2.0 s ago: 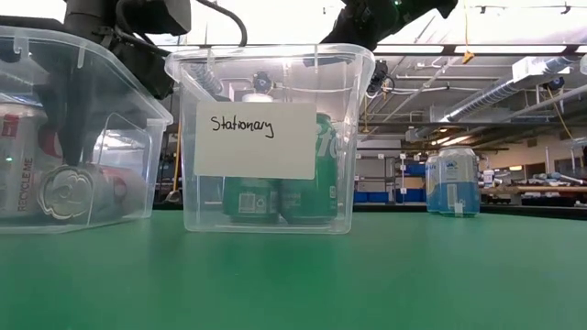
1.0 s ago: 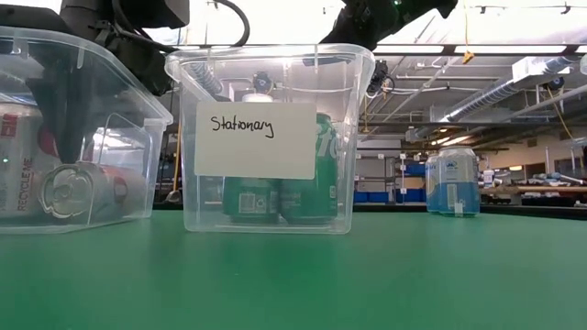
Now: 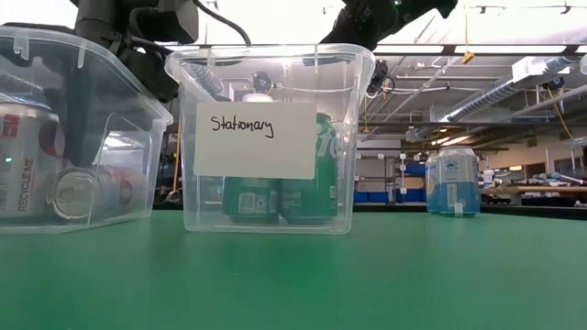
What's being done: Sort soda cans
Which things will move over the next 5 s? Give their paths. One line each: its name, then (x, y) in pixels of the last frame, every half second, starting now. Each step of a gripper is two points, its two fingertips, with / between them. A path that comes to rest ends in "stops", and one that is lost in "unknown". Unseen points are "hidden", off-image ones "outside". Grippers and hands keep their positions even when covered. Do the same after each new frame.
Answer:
silver Diet Coke can: (96, 192) (96, 192) (93, 191) (93, 191) (94, 190) (98, 187) (107, 174) (125, 171) stops
silver Diet Coke can: (16, 161) (16, 161) (16, 161) (16, 161) (17, 162) (20, 163) (35, 166) (41, 166) stops
robot's left gripper: (78, 169)/(78, 169) (78, 162)/(78, 162) (70, 163)/(70, 163) (67, 174)/(67, 174) (67, 174)/(67, 174) (83, 160)/(83, 160) (100, 142)/(100, 142) (126, 125)/(126, 125) (146, 133)/(146, 133) (180, 112)/(180, 112) (209, 49)/(209, 49)
robot's right gripper: (304, 62)/(304, 62) (305, 62)/(305, 62) (304, 62)/(304, 62) (304, 62)/(304, 62) (304, 62)/(304, 62) (303, 60)/(303, 60) (303, 60)/(303, 60) (302, 59)/(302, 59) (302, 59)/(302, 59) (306, 71)/(306, 71) (302, 119)/(306, 121)

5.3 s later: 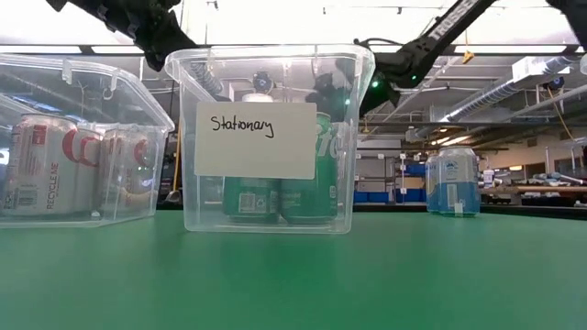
silver Diet Coke can: hidden hidden hidden hidden hidden (267, 70) (183, 10) (140, 71) (119, 121) (113, 134) (110, 143)
robot's left gripper: (208, 60)/(208, 60) (208, 60)/(208, 60) (208, 59)/(208, 59) (207, 61)/(207, 61) (206, 56)/(206, 56) (191, 20)/(191, 20) outside outside outside (187, 2)/(187, 2) (141, 70)/(141, 70)
robot's right gripper: (293, 135)/(305, 141) (284, 153)/(299, 159) (287, 154)/(299, 160) (291, 153)/(300, 157) (298, 118)/(306, 123) (278, 19)/(282, 33) outside (131, 8)/(144, 28) (125, 75)/(140, 89) (124, 87)/(139, 100) (116, 82)/(130, 97)

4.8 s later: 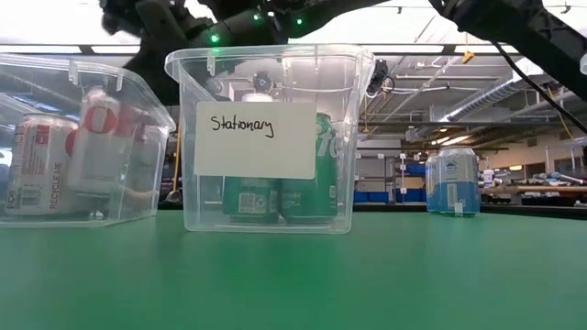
clear plastic bin: (64, 140) (70, 139) (72, 139) (73, 139) (75, 139) stops
silver Diet Coke can: (44, 166) (54, 165) (57, 165) (60, 164) (63, 164) (66, 164) (69, 164) (72, 165) (72, 165) (72, 165) (65, 165)
silver Diet Coke can: (105, 143) (117, 144) (123, 146) (129, 149) (135, 151) (136, 152) (138, 156) (138, 170) (138, 170) (138, 170) (131, 170)
clear bin labelled Stationary: (269, 138) (269, 138) (269, 138) (269, 138) (269, 138) (269, 138) (272, 138) (284, 138) stops
robot's left gripper: (170, 50)/(170, 50) (91, 88)/(91, 88) (55, 130)/(55, 130) (93, 139)/(93, 139) (113, 113)/(113, 113) (123, 106)/(123, 106) (130, 106)/(130, 106) (130, 106)/(130, 106) (157, 65)/(157, 65) (141, 22)/(141, 22) (81, 83)/(81, 83)
robot's right gripper: (113, 85)/(129, 99) (125, 83)/(138, 97) (129, 75)/(141, 90) (135, 81)/(147, 93) (137, 103)/(149, 111) (140, 108)/(154, 116) (145, 113)/(158, 121) (152, 99)/(167, 110) (191, 74)/(191, 75) (284, 54)/(284, 54) (325, 43)/(325, 43)

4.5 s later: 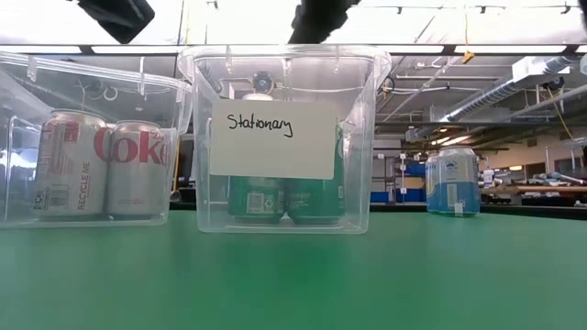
silver Diet Coke can: hidden hidden (142, 171) (142, 171) (142, 171) (142, 171) (148, 172) (153, 173) (159, 173) stops
silver Diet Coke can: (72, 165) (65, 165) (59, 166) (56, 166) (56, 166) (56, 166) (61, 167) (67, 167) (72, 168) stops
silver Diet Coke can: (138, 170) (131, 170) (124, 170) (121, 170) (121, 170) (121, 170) (125, 170) (130, 170) stops
robot's left gripper: (141, 22)/(141, 22) (81, 83)/(81, 83) outside (74, 8)/(74, 8) (143, 45)/(143, 45) (172, 95)/(172, 95) (179, 131)/(179, 131) (192, 99)/(192, 99) (186, 69)/(186, 69) (206, 48)/(206, 48) (213, 44)/(213, 44)
robot's right gripper: (284, 54)/(284, 54) (325, 43)/(325, 43) (346, 41)/(346, 41) (349, 62)/(349, 62) (342, 68)/(342, 68) (344, 71)/(344, 71) (348, 75)/(348, 75) (405, 71)/(405, 71) (470, 81)/(470, 81) (440, 93)/(443, 95) (428, 121)/(443, 123)

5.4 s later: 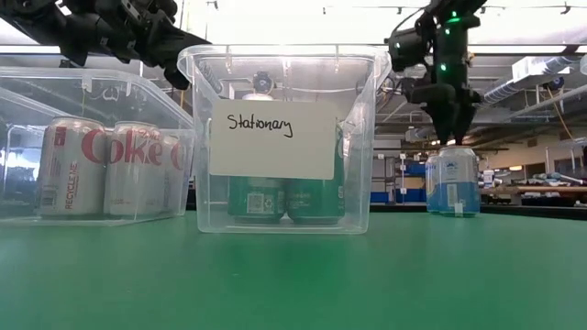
blue and white can: (458, 182) (457, 180) (452, 181) (451, 179) (448, 181) (448, 180) (443, 182) (443, 182) (478, 121) (513, 60) (548, 0)
robot's right gripper: (443, 144)/(457, 143) (442, 164)/(456, 160) (437, 140)/(452, 142) (436, 154)/(451, 155) (421, 132)/(436, 136) (432, 157)/(447, 157) (421, 135)/(435, 139) (430, 149)/(446, 151) (425, 161)/(439, 164) (425, 50)/(437, 67) outside

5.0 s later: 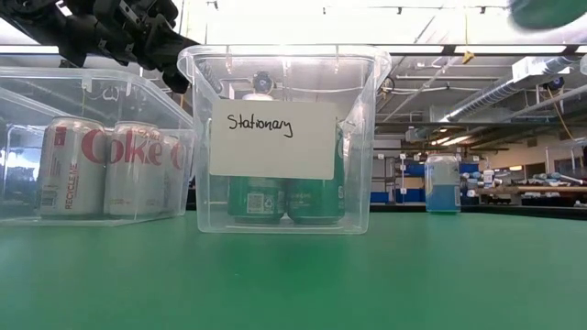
blue and white can: (548, 0) hidden (484, 100) (489, 106) (497, 130) (507, 165) (508, 173) stops
clear plastic bin: hidden hidden (543, 138) (527, 139) (516, 140) stops
robot's left gripper: (210, 52)/(210, 52) (211, 51)/(211, 50) (212, 47)/(212, 47) (210, 56)/(210, 55) (208, 62)/(208, 62) (208, 62)/(208, 62) (208, 62)/(208, 62) (209, 58)/(209, 58) (210, 59)/(210, 59) (210, 60)/(210, 60) (209, 64)/(209, 64)
robot's right gripper: outside outside (524, 55)/(547, 67) (460, 92)/(478, 94) (489, 123)/(510, 118) (490, 155)/(512, 150) (490, 156)/(519, 145) (456, 111)/(479, 109) (465, 136)/(466, 136) (477, 136)/(478, 136) (428, 99)/(434, 98)

